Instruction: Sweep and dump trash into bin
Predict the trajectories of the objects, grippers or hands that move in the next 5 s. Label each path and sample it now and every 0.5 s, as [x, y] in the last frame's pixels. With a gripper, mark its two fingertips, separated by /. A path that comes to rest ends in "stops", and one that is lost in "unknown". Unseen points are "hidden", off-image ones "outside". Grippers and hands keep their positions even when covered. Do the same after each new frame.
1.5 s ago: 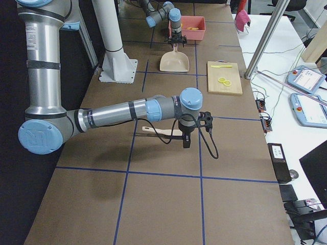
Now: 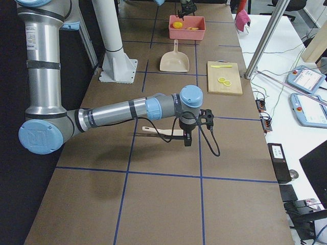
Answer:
robot's left gripper: [193, 17]/[183, 22] outside/[188, 5] outside/[184, 2] outside outside/[185, 1] outside/[185, 1] outside/[184, 2] stops
robot's right gripper: [185, 128]/[187, 144] [186, 126]/[187, 143] [186, 127]/[188, 143] [186, 132]/[186, 149] [183, 146]/[184, 164] [183, 152]/[183, 170] [184, 154]/[184, 172] stops

